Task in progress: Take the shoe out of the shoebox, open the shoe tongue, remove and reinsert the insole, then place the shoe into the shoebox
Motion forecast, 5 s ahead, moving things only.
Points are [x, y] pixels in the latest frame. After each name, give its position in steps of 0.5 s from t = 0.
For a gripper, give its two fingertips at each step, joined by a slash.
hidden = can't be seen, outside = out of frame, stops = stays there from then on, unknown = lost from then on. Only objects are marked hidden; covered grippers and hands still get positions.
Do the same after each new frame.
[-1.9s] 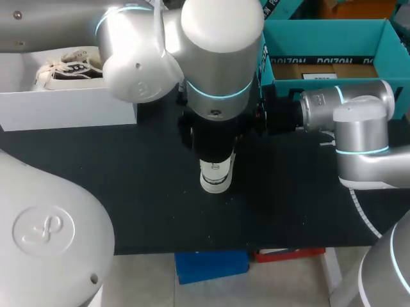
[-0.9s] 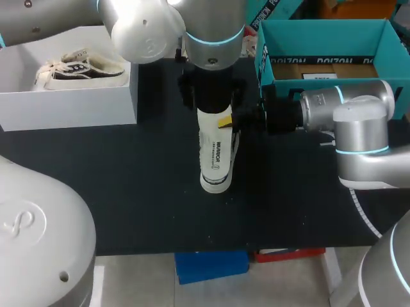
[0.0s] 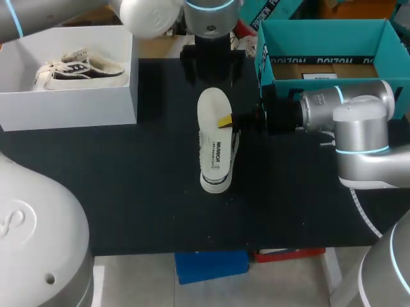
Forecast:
robot's left gripper: [233, 82]/[199, 83] [231, 108]/[195, 108] [228, 138]/[190, 137] [226, 150]/[190, 149] [215, 150]/[182, 152] [215, 143]/[185, 150] [195, 142]/[176, 159] [189, 138]/[184, 160] [193, 138]/[195, 159] [201, 134]/[204, 150] [212, 135]/[212, 142]

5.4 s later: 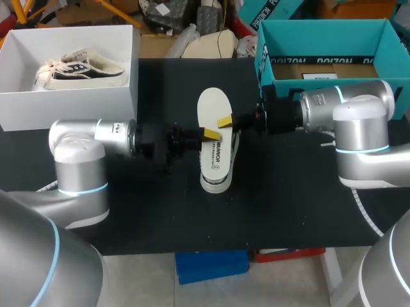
white insole with blue underside: [215, 134] [210, 137] [198, 145] [184, 152] [186, 166] [189, 175] [193, 181] [206, 176] [213, 168] [218, 159] [218, 157]
robot's left gripper: [219, 138]/[219, 143] [221, 138]/[222, 140] [207, 149]/[206, 151] [192, 158]/[192, 159] [194, 168]/[193, 170] [190, 177]/[189, 179] [198, 186]/[196, 189] [211, 182]/[208, 184] [219, 170]/[217, 171] [224, 159]/[222, 160] [233, 155]/[221, 164]
robot's right gripper: [217, 125]/[217, 126] [217, 124]/[217, 126] [224, 112]/[232, 121] [228, 107]/[245, 116] [228, 124]/[248, 129] [235, 150]/[260, 147] [240, 151]/[265, 148] stops

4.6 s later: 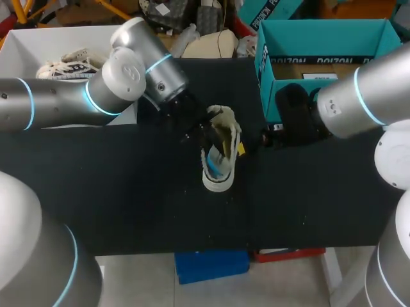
white insole with blue underside: [218, 157] [218, 157] [218, 156] [219, 153] [219, 154] [218, 157] [217, 159] [218, 156] [218, 153] [219, 149] [220, 148]
robot's left gripper: [226, 157]/[224, 158] [231, 158]/[219, 167] [217, 169]/[213, 172] [215, 170]/[213, 172] [219, 167]/[217, 169] [218, 175]/[216, 177] [216, 178]/[214, 181] [219, 172]/[218, 175] [221, 161]/[219, 164] stops

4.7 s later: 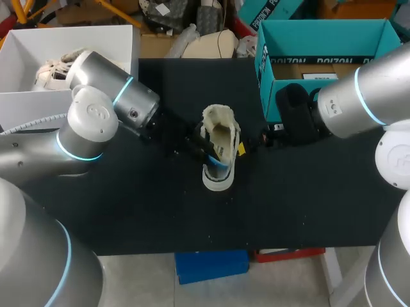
robot's left gripper: [221, 160]/[219, 163] [220, 163]/[218, 165] [220, 171]/[218, 173] [228, 170]/[222, 174] [228, 140]/[207, 158] [209, 156]/[205, 157] [210, 164]/[210, 164] [217, 175]/[217, 175] [223, 175]/[223, 175] [213, 132]/[213, 132] [213, 97]/[213, 97]

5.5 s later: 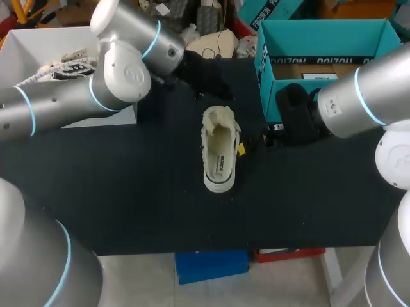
robot's left gripper: [235, 97]/[235, 97] [231, 116]/[231, 116] [233, 131]/[233, 131] [221, 106]/[221, 106] [213, 130]/[213, 130] [215, 133]/[215, 133] [198, 115]/[195, 118] [201, 111]/[182, 131] [174, 105]/[163, 129] [155, 112]/[146, 138] [155, 113]/[145, 139]
robot's right gripper: [240, 151]/[265, 148] [240, 151]/[265, 148] [240, 151]/[265, 148] [240, 151]/[265, 148] [240, 151]/[265, 148] [240, 151]/[265, 148] [240, 151]/[265, 148] [240, 151]/[265, 148] [240, 151]/[265, 148] [240, 151]/[265, 148] [229, 143]/[258, 145]

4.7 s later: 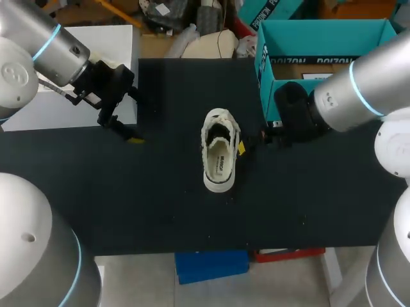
black and white canvas sneaker: [220, 150] [220, 150] [220, 150] [220, 150] [220, 150] [220, 150] [220, 149] [221, 148] [221, 146] [230, 130] [251, 93]
white insole with blue underside: [219, 151] [219, 151] [219, 151] [219, 151] [219, 151] [219, 151] [219, 151] [220, 149] [221, 147] [231, 132] [255, 96]
robot's right gripper: [240, 151]/[266, 150] [221, 137]/[252, 139] [216, 131]/[249, 130] [221, 132]/[246, 129] [226, 133]/[250, 131] [228, 141]/[246, 141] [228, 149]/[242, 148] [223, 151]/[235, 151] [232, 154]/[232, 154] [244, 131]/[245, 131] [269, 82]/[269, 81]

